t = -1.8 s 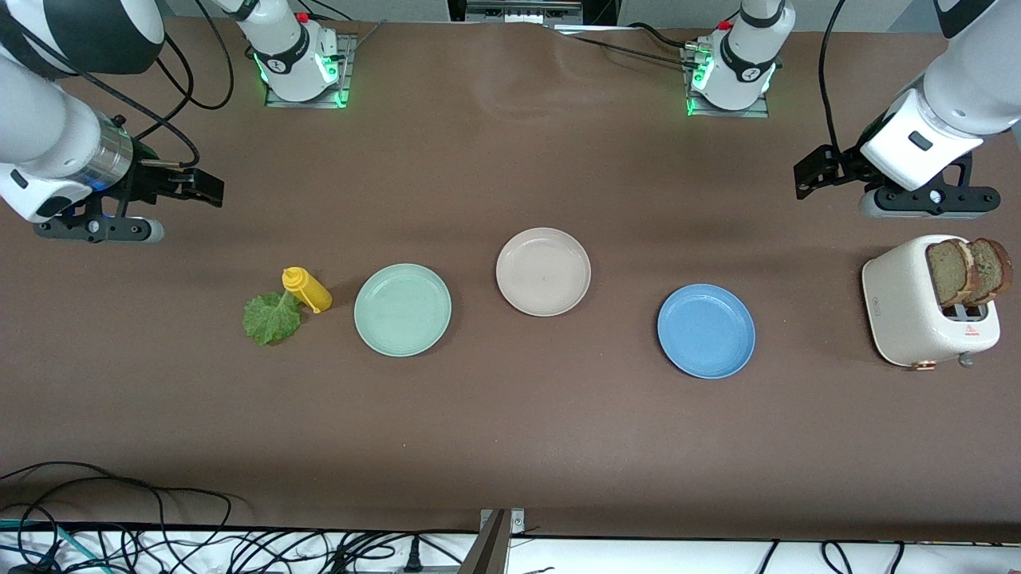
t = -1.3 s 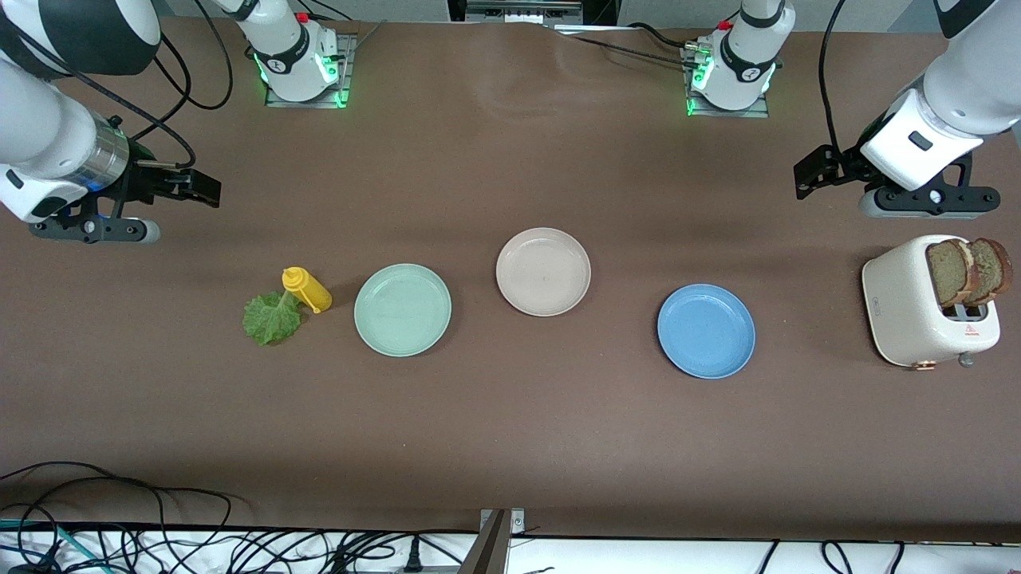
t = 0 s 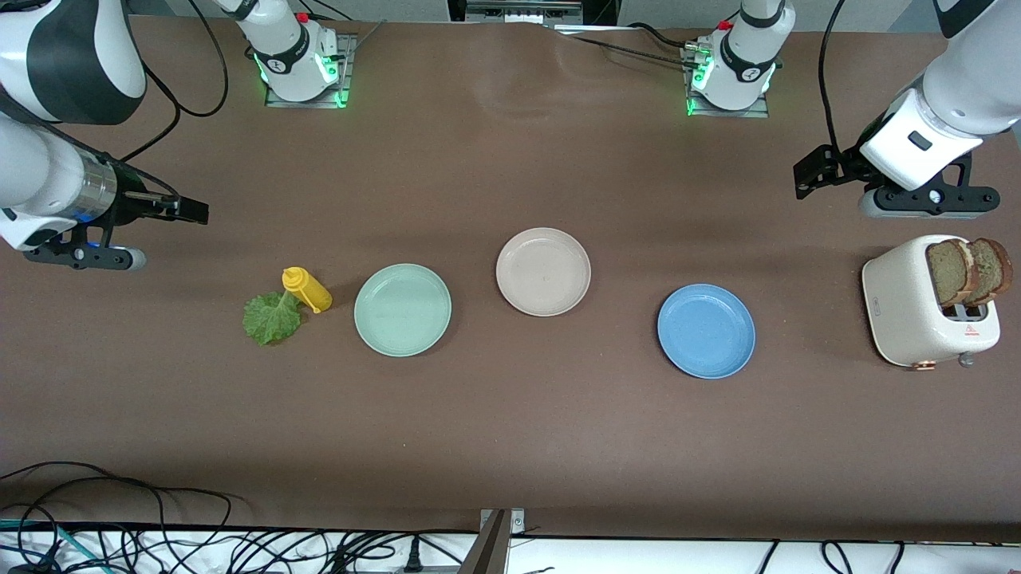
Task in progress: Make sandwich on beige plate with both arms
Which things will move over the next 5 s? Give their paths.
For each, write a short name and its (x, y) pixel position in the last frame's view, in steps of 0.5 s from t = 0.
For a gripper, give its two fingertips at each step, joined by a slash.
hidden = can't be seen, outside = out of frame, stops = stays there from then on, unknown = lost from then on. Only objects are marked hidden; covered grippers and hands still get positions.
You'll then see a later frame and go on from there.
robot's left gripper: (800, 192)/(864, 193) (800, 192)/(863, 193) (795, 193)/(858, 195) (850, 204)/(915, 201) (905, 219)/(971, 211) (934, 243)/(995, 234) (931, 260)/(981, 253) (936, 268)/(977, 263) (955, 267)/(963, 266) (989, 251)/(996, 251) (976, 238)/(983, 239)
robot's right gripper: (145, 212)/(202, 218) (147, 213)/(203, 219) (148, 213)/(205, 219) (152, 220)/(207, 227) (155, 238)/(207, 247) (184, 266)/(230, 276) (204, 280)/(247, 290) (228, 289)/(267, 300) (242, 293)/(279, 303) (248, 299)/(284, 309) (254, 302)/(284, 311)

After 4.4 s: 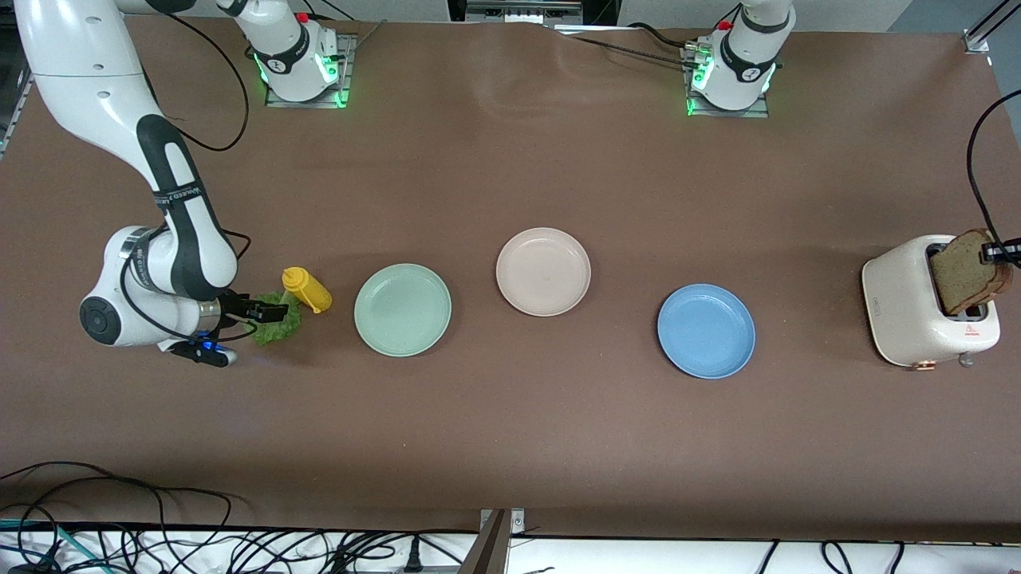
bread slice: (962, 271) (959, 259) (890, 264) (768, 263) (684, 257) (643, 259) (597, 266) (549, 271) (525, 272) (545, 262) (545, 262)
green lettuce leaf: (276, 317) (276, 316) (272, 309) (264, 303) (230, 292) (213, 284) (212, 274) (239, 263) (283, 247) (321, 236) (342, 238)
robot's left gripper: (983, 257)/(990, 256) (989, 238)/(996, 238) (906, 244)/(913, 245) (783, 249)/(788, 252) (703, 245)/(707, 247) (662, 245)/(666, 248) (614, 256)/(617, 258) (565, 263)/(568, 265) (542, 267)/(545, 269) (565, 258)/(566, 261) (565, 260)/(568, 265)
robot's right gripper: (247, 298)/(283, 308) (251, 301)/(285, 311) (265, 307)/(276, 310) (260, 303)/(263, 303) (227, 290)/(230, 291) (207, 280)/(211, 280) (205, 271)/(208, 271) (234, 262)/(238, 262) (281, 247)/(285, 248) (316, 237)/(320, 239) (338, 240)/(341, 242)

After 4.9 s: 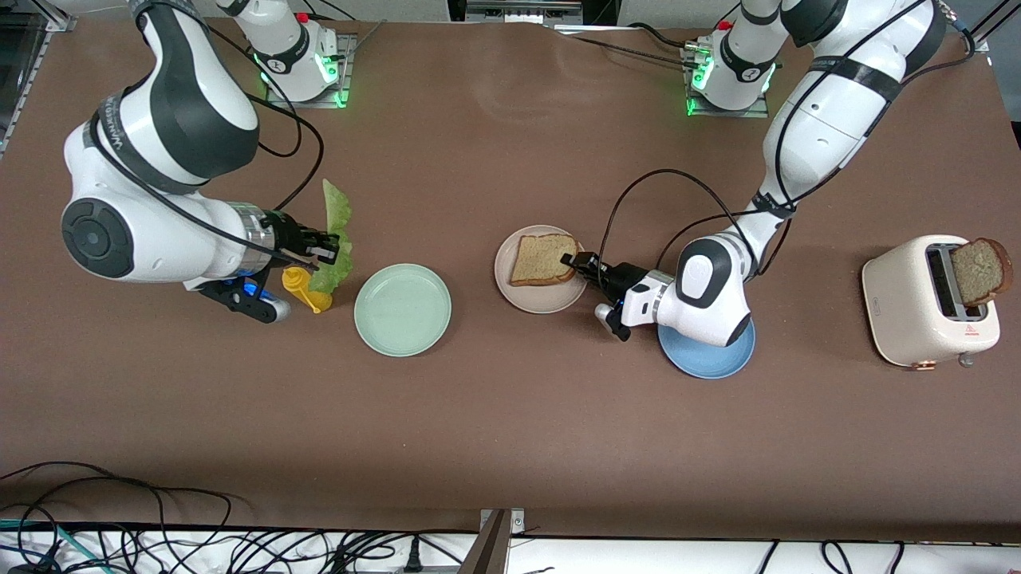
green lettuce leaf: (335, 238) (364, 239) (395, 242) (434, 249) (474, 256) (514, 263) (545, 270) (551, 275) (558, 273) (560, 280) (560, 285)
robot's left gripper: (563, 258)/(565, 260) (588, 273)/(600, 290) (633, 278)/(662, 303) (687, 274)/(726, 298) (731, 263)/(781, 286) (756, 252)/(813, 273) (766, 253)/(825, 271) stops
robot's right gripper: (331, 240)/(334, 241) (356, 242)/(360, 244) (393, 241)/(396, 243) (433, 248)/(436, 250) (471, 263)/(474, 265) (514, 275)/(516, 278) (544, 272)/(546, 274) (551, 276)/(555, 278) (555, 265)/(565, 273) (546, 256)/(577, 281) (520, 260)/(553, 287)

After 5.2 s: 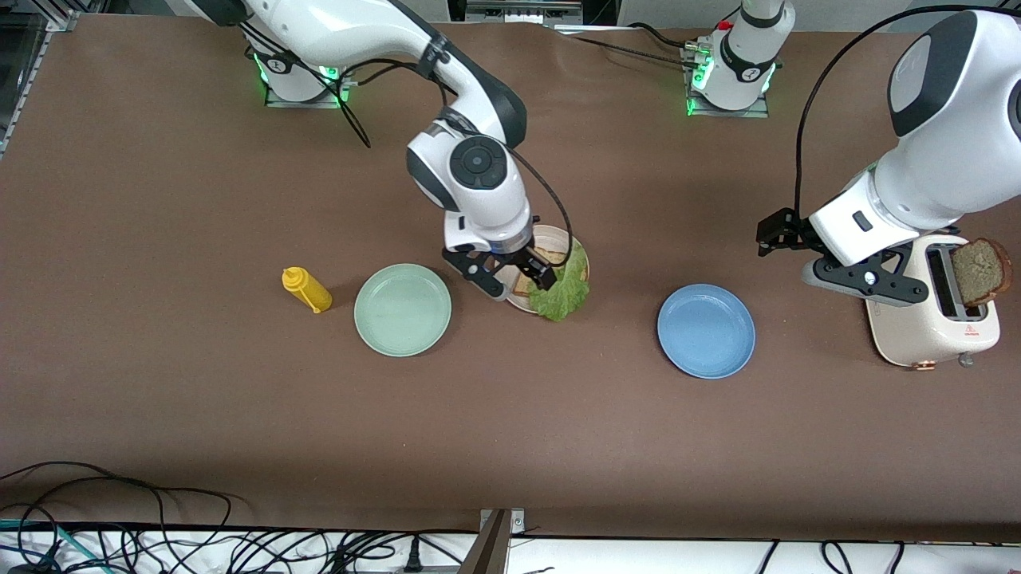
robot's left gripper: (764, 249)/(823, 265) (763, 249)/(823, 264) (763, 249)/(822, 264) (762, 249)/(822, 264) (763, 249)/(822, 264) (766, 249)/(826, 263) (767, 249)/(827, 263) (755, 243)/(814, 254) (758, 237)/(818, 247) (762, 232)/(824, 240) (763, 230)/(825, 238)
robot's right gripper: (502, 258)/(537, 285) (431, 253)/(474, 277) (371, 253)/(420, 272) (303, 250)/(355, 259) (269, 240)/(322, 234) (247, 246)/(297, 226) (210, 259)/(256, 231) (214, 274)/(249, 240) (233, 283)/(260, 246) (258, 291)/(278, 253) (276, 294)/(293, 255)

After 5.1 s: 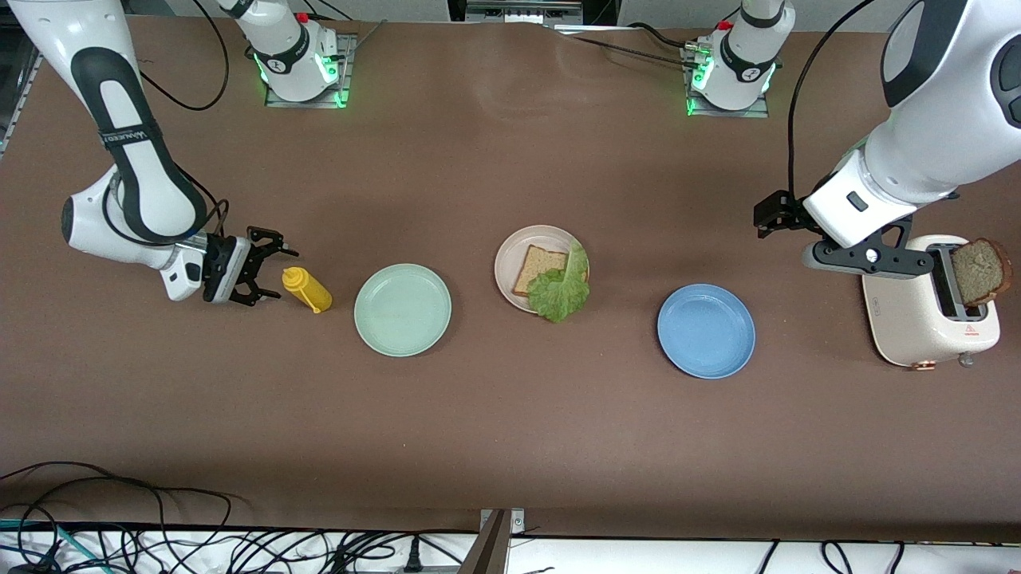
yellow mustard bottle: (306, 289) (306, 289) (306, 289) (308, 289) (311, 290) (315, 298) (325, 303) (344, 298) (392, 286) (434, 274) (463, 270)
robot's left gripper: (763, 230)/(825, 238) (763, 231)/(825, 238) (763, 231)/(825, 238) (763, 231)/(825, 238) (763, 231)/(825, 238) (763, 231)/(825, 238) (763, 231)/(825, 238) (763, 231)/(825, 238) (763, 231)/(825, 238) (766, 231)/(828, 238) (781, 224)/(846, 230)
robot's right gripper: (278, 294)/(294, 255) (286, 298)/(301, 259) (295, 302)/(310, 263) (308, 307)/(322, 268) (313, 308)/(324, 277) (321, 304)/(325, 293) (328, 307)/(333, 296) (343, 301)/(349, 291) (382, 284)/(390, 275) (419, 262)/(428, 254) (434, 258)/(443, 251)

